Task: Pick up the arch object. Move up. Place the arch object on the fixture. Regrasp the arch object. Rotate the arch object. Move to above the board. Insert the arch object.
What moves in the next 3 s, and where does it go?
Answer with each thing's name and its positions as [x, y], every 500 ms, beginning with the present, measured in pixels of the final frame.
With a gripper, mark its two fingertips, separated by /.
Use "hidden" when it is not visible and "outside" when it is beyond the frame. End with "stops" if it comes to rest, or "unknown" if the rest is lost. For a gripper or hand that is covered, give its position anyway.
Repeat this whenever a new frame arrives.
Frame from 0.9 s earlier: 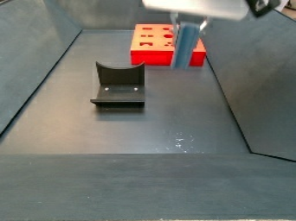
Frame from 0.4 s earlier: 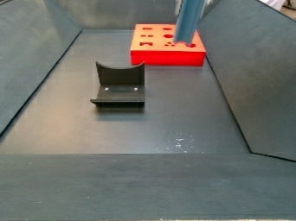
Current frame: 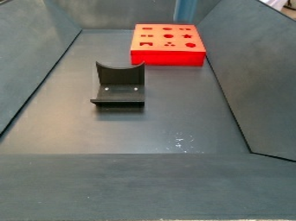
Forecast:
blue arch block: [187, 2] hidden hidden hidden [143, 9] [144, 19] [144, 28]
gripper: outside outside outside outside [135, 6]/[147, 6] [135, 25]/[147, 24] [138, 26]/[150, 25]

